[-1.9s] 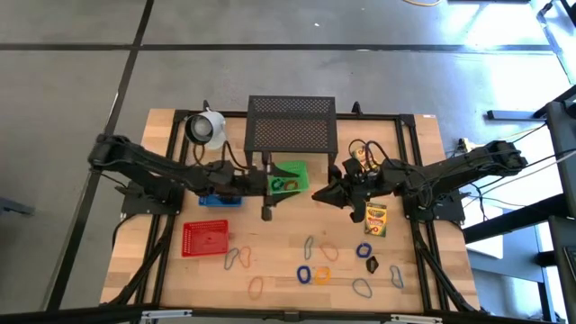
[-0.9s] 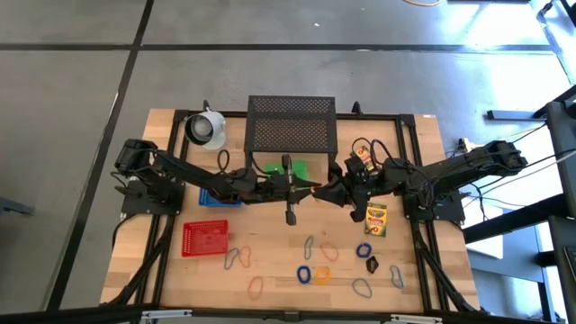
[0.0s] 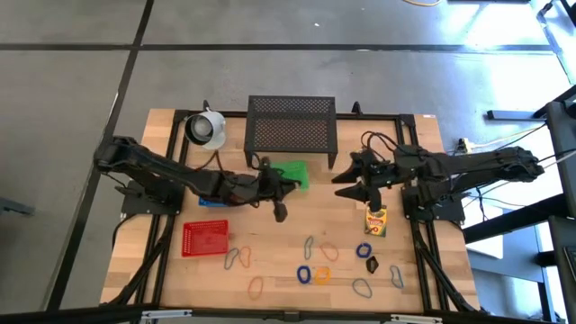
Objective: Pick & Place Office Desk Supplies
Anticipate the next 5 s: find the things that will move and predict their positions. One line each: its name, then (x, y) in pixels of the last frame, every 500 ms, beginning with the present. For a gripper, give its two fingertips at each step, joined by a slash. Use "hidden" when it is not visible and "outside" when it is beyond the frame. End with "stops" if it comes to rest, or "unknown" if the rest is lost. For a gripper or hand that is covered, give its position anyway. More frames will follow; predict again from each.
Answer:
orange rubber band: (300, 184) hidden hidden (224, 188) (223, 189) hidden hidden hidden hidden (223, 189) hidden
orange rubber band: (329, 252) (329, 252) (329, 252) (329, 252) (329, 252) (329, 252) (329, 252) (328, 247) (325, 237) (317, 213) (315, 206)
robot's left gripper: (300, 183)/(300, 183) (237, 188)/(237, 188) (217, 191)/(217, 191) (213, 189)/(219, 191) (224, 177)/(231, 179) (252, 179)/(257, 183) (259, 178)/(264, 182) (264, 177)/(269, 183) (264, 177)/(269, 184) (279, 196)/(286, 207) (307, 203)/(313, 215)
robot's right gripper: (335, 193)/(332, 182) (340, 214)/(341, 205) (337, 236)/(339, 225) (340, 249)/(342, 238) (337, 248)/(337, 236) (331, 247)/(331, 235) (330, 248)/(331, 243) (331, 244)/(331, 243) (323, 228)/(323, 228) (316, 204)/(316, 204) (314, 198)/(314, 198)

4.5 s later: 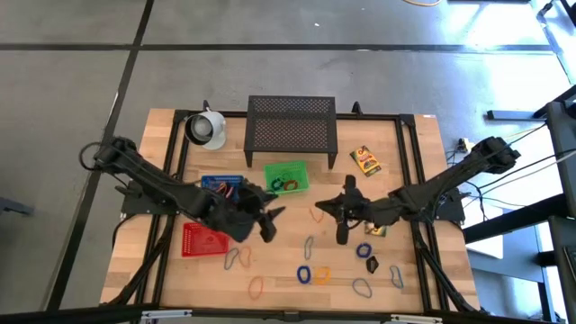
orange rubber band: (317, 213) (315, 206) (314, 202) (314, 202) hidden hidden hidden hidden hidden (221, 194) (221, 194)
robot's left gripper: (279, 196)/(286, 207) (307, 203)/(313, 215) (314, 197)/(319, 209) (317, 202)/(317, 203) (314, 204)/(315, 204) (274, 204)/(274, 204) (220, 191)/(220, 191) (223, 184)/(223, 184) (221, 192)/(222, 192) (219, 190)/(223, 193) (230, 180)/(236, 184)
robot's right gripper: (316, 204)/(316, 204) (314, 198)/(314, 198) (314, 197)/(314, 197) (314, 199)/(314, 198) (322, 213)/(323, 201) (360, 247)/(362, 238) (365, 257)/(368, 250) (362, 255)/(366, 248) (360, 252)/(364, 245) (359, 251)/(363, 244) (363, 255)/(367, 245)

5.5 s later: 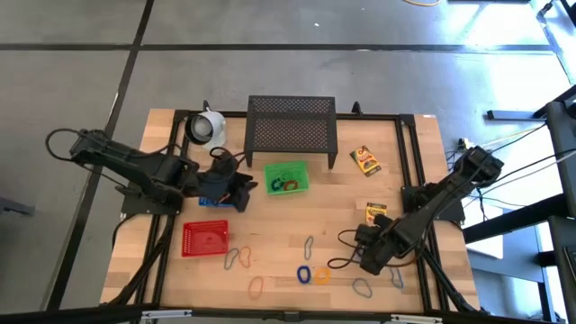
blue hair tie: (364, 250) hidden hidden (334, 228) (311, 209) (304, 205) (304, 204) (280, 199) (274, 189) hidden hidden
robot's left gripper: (254, 179)/(258, 184) (255, 184)/(258, 189) (256, 186)/(260, 191) (272, 194)/(276, 202) (301, 206)/(304, 217) (302, 200)/(305, 208) (304, 202)/(304, 203) (278, 199)/(278, 200) (269, 184)/(270, 184) (276, 179)/(277, 180) (275, 179)/(280, 182)
robot's right gripper: (364, 251)/(368, 241) (361, 246)/(362, 237) (360, 245)/(360, 243) (333, 226)/(334, 225) (310, 204)/(310, 203) (306, 201)/(307, 200) (303, 210)/(304, 203) (330, 209)/(333, 195) (353, 224)/(357, 213) (369, 248)/(373, 238) (376, 269)/(379, 259)

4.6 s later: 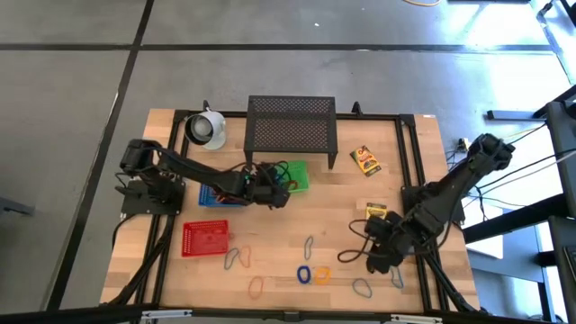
black binder clip: (372, 265) (372, 265) (372, 265) (372, 265) hidden hidden (352, 245) (327, 227) (307, 211) (304, 201) (305, 201)
robot's left gripper: (276, 180)/(277, 180) (275, 179)/(281, 183) (284, 172)/(291, 176) (291, 184)/(297, 191) (286, 189)/(291, 197) (286, 186)/(292, 194) (287, 188)/(293, 197) (298, 203)/(304, 215) (301, 198)/(307, 211) (306, 198)/(310, 208) (308, 201)/(308, 201)
robot's right gripper: (370, 254)/(375, 244) (378, 271)/(381, 260) (374, 263)/(381, 254) (374, 259)/(380, 252) (369, 262)/(373, 256) (368, 258)/(368, 258) (352, 239)/(352, 239) (317, 218)/(317, 218) (308, 203)/(308, 202) (306, 195)/(307, 194) (305, 201)/(306, 199)

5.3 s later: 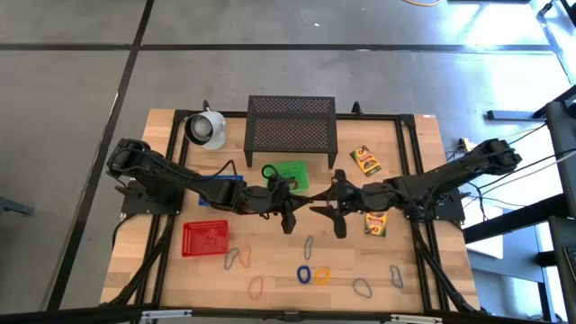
black binder clip: (305, 201) (274, 203) hidden hidden hidden hidden hidden hidden hidden hidden hidden
yellow crayon box: (376, 220) (376, 220) (376, 220) (376, 220) (376, 220) (376, 220) (376, 220) (376, 220) (376, 220) (370, 218) (365, 215)
robot's left gripper: (308, 201)/(308, 202) (283, 216)/(283, 217) (228, 201)/(228, 202) (223, 193)/(224, 193) (215, 191)/(221, 195) (217, 192)/(224, 196) (234, 190)/(241, 194) (235, 191)/(241, 195) (235, 191)/(241, 195) (235, 191)/(241, 195) (253, 190)/(258, 196)
robot's right gripper: (310, 207)/(311, 198) (334, 229)/(332, 217) (338, 237)/(335, 226) (340, 238)/(338, 228) (368, 228)/(372, 219) (381, 210)/(388, 202) (381, 211)/(387, 204) (377, 206)/(383, 200) (378, 206)/(383, 202) (380, 204)/(380, 204) (372, 201)/(372, 201)

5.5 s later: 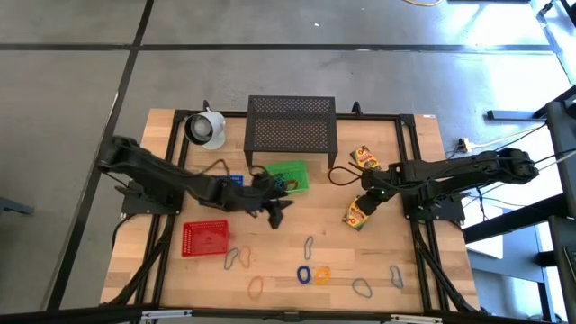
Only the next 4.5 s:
robot's left gripper: (289, 195)/(294, 202) (322, 211)/(325, 222) (335, 214)/(338, 226) stops
robot's right gripper: (368, 201)/(368, 201) (367, 201)/(367, 201) (361, 201)/(361, 201) (364, 202)/(369, 198) (362, 210)/(369, 205) (361, 209)/(365, 206) (359, 210)/(364, 206) (355, 207)/(360, 203) (357, 206)/(361, 203) (357, 207)/(357, 207)

